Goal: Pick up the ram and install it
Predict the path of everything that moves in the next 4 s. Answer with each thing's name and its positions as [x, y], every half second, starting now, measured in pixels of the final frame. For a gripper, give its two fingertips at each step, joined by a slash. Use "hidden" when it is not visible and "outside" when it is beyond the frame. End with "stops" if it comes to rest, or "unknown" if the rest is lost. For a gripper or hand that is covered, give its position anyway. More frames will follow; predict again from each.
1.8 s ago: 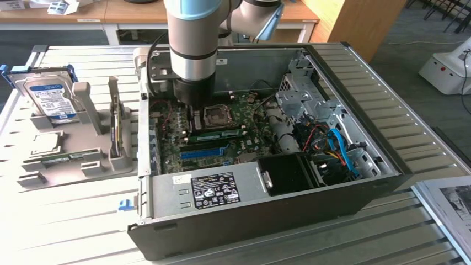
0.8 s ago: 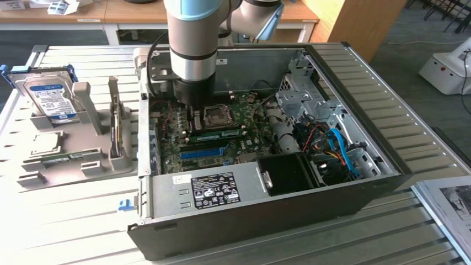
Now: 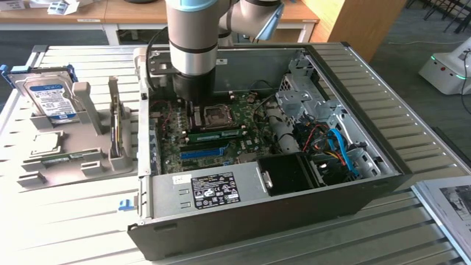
black robot gripper: [194, 131]/[194, 128] [194, 127]/[194, 124] [194, 124]/[194, 121] [194, 120]/[194, 118] stops

